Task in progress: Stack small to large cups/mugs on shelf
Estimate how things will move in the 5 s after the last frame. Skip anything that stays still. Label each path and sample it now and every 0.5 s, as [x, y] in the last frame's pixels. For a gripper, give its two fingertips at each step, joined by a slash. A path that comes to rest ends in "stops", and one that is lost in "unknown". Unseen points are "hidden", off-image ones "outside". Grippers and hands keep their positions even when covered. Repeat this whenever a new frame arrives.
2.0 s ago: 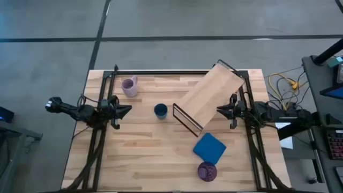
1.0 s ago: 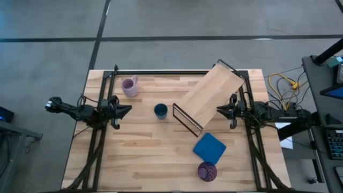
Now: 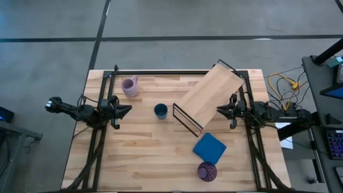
robot's left gripper: [133, 108]/[133, 109] [132, 107]/[132, 108] [128, 97]/[128, 98] [120, 78]/[120, 79] [137, 95]/[138, 96] [146, 102]/[146, 103] [157, 104]/[157, 105] [162, 104]/[163, 107] [165, 111]/[166, 114] stops
robot's right gripper: [216, 109]/[216, 108] [217, 109]/[217, 107] [230, 96]/[230, 94] [232, 77]/[231, 75] [219, 84]/[219, 82] [209, 89]/[209, 87] [206, 93]/[207, 91] [207, 94]/[207, 92] [209, 97]/[209, 95] stops

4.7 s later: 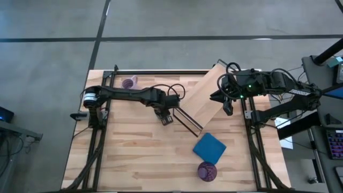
robot's left gripper: [164, 110]/[166, 113] [165, 111]/[166, 114] [162, 104]/[164, 107] [156, 100]/[158, 103] [157, 101]/[159, 104] [158, 103]/[160, 106] [156, 106]/[156, 106] [156, 100]/[156, 100] [157, 104]/[159, 107] stops

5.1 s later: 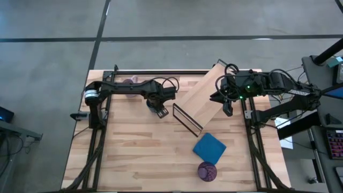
dark blue cup: [153, 105] hidden hidden [171, 90] [186, 94] [190, 100] [190, 102] [191, 102] stops
robot's left gripper: [156, 105]/[158, 108] [151, 109]/[151, 109] [158, 104]/[158, 104] [170, 92]/[170, 92] [184, 98]/[184, 98] [185, 106]/[185, 106] [184, 106]/[184, 106] [184, 108]/[184, 108] [188, 107]/[188, 107] [188, 108]/[188, 110] [193, 105]/[193, 108]
robot's right gripper: [210, 99]/[210, 97] [210, 99]/[210, 97] [210, 98]/[210, 96] [214, 82]/[216, 80] [219, 82]/[220, 80] [218, 83]/[220, 82] [215, 97]/[216, 96] [205, 102]/[206, 101] [200, 104]/[202, 103] [201, 105]/[202, 104] [199, 107]/[200, 106]

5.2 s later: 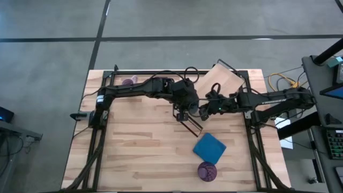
lavender mug: [130, 87] [130, 87] [130, 87] [130, 87] [130, 87] [130, 87] [130, 87] [130, 87] [129, 88] [139, 100] [150, 114]
robot's left gripper: [193, 105]/[193, 108] [195, 105]/[195, 107] [195, 92]/[195, 95] [155, 82]/[157, 84] [138, 76]/[140, 77] [130, 84]/[132, 86] [131, 83]/[133, 84] [132, 88]/[134, 89] [133, 90]/[133, 91] [143, 103]/[143, 104] [160, 136]/[160, 137]
robot's right gripper: [198, 108]/[200, 107] [199, 108]/[200, 107] [207, 107]/[208, 106] [219, 87]/[219, 85] [224, 86]/[225, 85] [220, 94]/[221, 92] stops

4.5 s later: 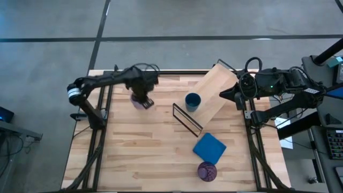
lavender mug: [139, 100] [150, 114] [161, 129] [171, 141] stops
robot's left gripper: [143, 103]/[143, 104] [160, 136]/[160, 137] [174, 148]/[174, 149] [173, 149]/[173, 150] [174, 148]/[175, 149] [174, 148]/[175, 149] [174, 147]/[175, 150] [174, 145]/[175, 149] [174, 135]/[176, 139] [161, 116]/[163, 120] [158, 113]/[159, 117]
robot's right gripper: [220, 95]/[220, 94] [219, 95]/[219, 93] [214, 102]/[214, 100] [213, 105]/[214, 103] [214, 107]/[214, 105] [214, 107]/[214, 105] [214, 107]/[214, 105] [214, 108]/[214, 106] [215, 131]/[214, 128] [192, 142]/[191, 140] [174, 152]/[173, 150]

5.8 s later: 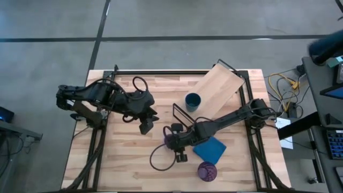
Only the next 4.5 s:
lavender mug: [171, 142] [171, 142] [171, 142] [172, 141] [174, 141] [177, 142] [180, 143] [183, 145] hidden hidden
robot's right gripper: [169, 147]/[169, 145] [170, 147]/[170, 145] [170, 148]/[170, 146] [172, 147]/[171, 145] [172, 147]/[172, 145] [171, 147]/[171, 146] [165, 152]/[165, 151] [172, 154]/[172, 153] [197, 150]/[197, 149] [205, 139]/[206, 138]

